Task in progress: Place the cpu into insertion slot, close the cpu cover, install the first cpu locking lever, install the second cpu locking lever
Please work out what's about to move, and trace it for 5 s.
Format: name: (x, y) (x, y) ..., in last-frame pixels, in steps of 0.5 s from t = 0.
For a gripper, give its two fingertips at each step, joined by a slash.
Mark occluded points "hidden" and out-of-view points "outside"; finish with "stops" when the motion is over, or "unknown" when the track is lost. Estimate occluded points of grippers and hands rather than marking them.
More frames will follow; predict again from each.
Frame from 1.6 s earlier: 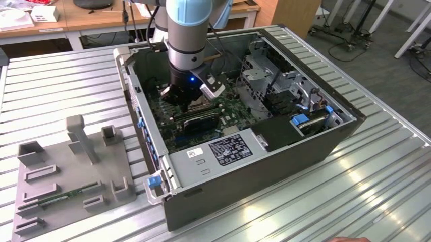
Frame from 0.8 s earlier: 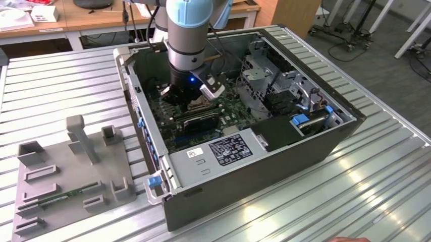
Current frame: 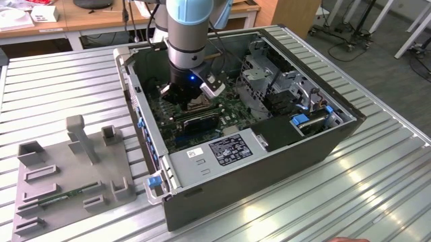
gripper: (185, 110)/(184, 110) (185, 106)/(184, 106) (185, 100)/(184, 100) (185, 96)/(185, 96) (187, 96)/(186, 96) (189, 96)/(188, 96) (190, 97)/(190, 97) (191, 98)/(191, 99) (191, 99)/(191, 99) (191, 100)/(191, 100) (191, 102)/(191, 102)

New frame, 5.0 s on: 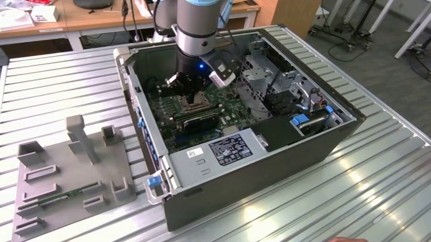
gripper: (191, 102)/(191, 102) (188, 105)/(188, 105) (187, 108)/(187, 108) (187, 110)/(187, 110) stops

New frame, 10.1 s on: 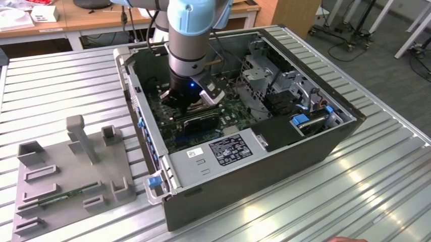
gripper: (184, 113)/(184, 113) (184, 113)/(184, 113) (184, 113)/(184, 113) (184, 112)/(184, 112) (184, 112)/(184, 112) (185, 110)/(184, 110) (185, 108)/(185, 108) (185, 107)/(185, 107) (186, 107)/(185, 107) (190, 105)/(190, 106) (195, 104)/(194, 104)

